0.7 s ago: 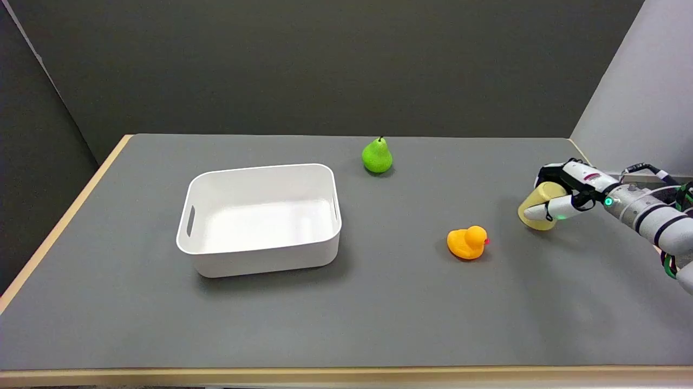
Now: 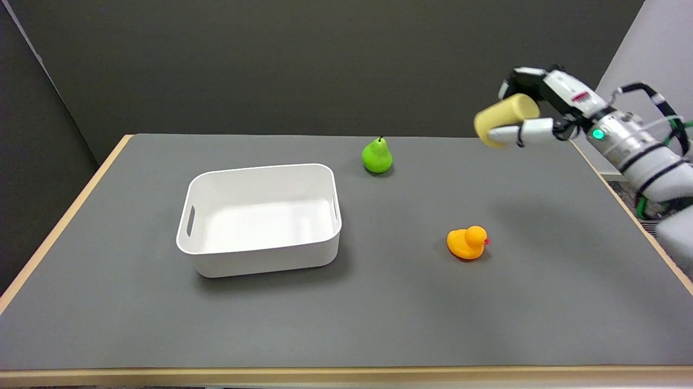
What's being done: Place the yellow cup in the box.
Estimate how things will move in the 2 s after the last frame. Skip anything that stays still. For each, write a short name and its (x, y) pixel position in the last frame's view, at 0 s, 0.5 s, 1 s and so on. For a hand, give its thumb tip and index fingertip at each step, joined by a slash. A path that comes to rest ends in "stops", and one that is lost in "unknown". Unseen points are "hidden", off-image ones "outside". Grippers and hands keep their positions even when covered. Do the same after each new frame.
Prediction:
yellow cup: (506, 120) (387, 133) (264, 155) (245, 199) (233, 226)
robot hand: (489, 134)/(501, 99) (372, 152)/(376, 110) (251, 177)/(249, 132) (235, 185)/(225, 135) (225, 190)/(211, 137)

